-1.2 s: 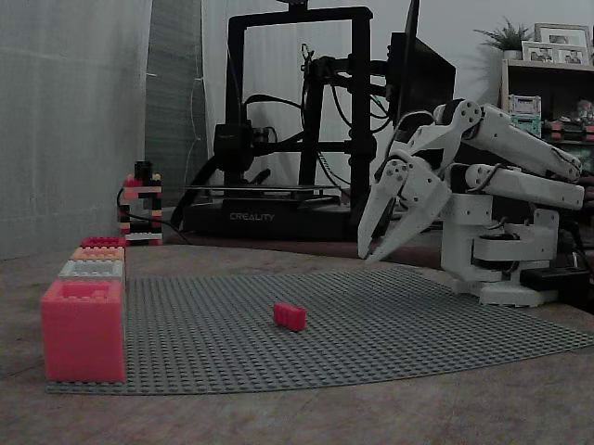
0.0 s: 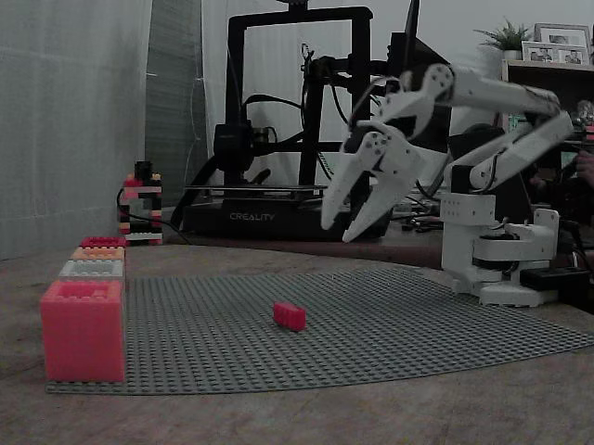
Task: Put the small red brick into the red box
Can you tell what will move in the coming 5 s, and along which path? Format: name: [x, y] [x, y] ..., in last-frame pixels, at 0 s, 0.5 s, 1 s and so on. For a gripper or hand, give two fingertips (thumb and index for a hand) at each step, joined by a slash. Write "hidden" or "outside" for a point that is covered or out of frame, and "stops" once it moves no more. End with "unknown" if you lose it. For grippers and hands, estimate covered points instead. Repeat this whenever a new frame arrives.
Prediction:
small red brick: [289, 316] [289, 316] [289, 316] [270, 303] [240, 280] [195, 253] [111, 215] [104, 212] hidden hidden hidden
human hand: [581, 153]/[577, 161] [572, 148]/[568, 156] [564, 143]/[559, 150] [558, 141]/[553, 149] [554, 142]/[548, 150] [550, 143]/[542, 151] [542, 143]/[534, 151] [540, 142]/[531, 152] [541, 142]/[532, 151] outside outside
gripper: [338, 239]/[329, 233] [326, 275]/[292, 271] [308, 298]/[273, 296] [296, 318]/[261, 317] [295, 332]/[278, 332] [182, 256]/[175, 252] [108, 228]/[105, 223] [99, 221]/[97, 216] [99, 223]/[95, 213] [111, 233]/[111, 232] [257, 226]/[257, 226]

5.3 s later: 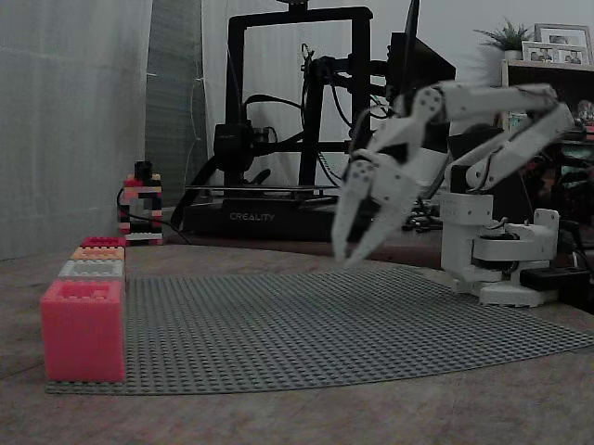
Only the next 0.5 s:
gripper: [338, 265]/[338, 265] [363, 266]/[363, 266]

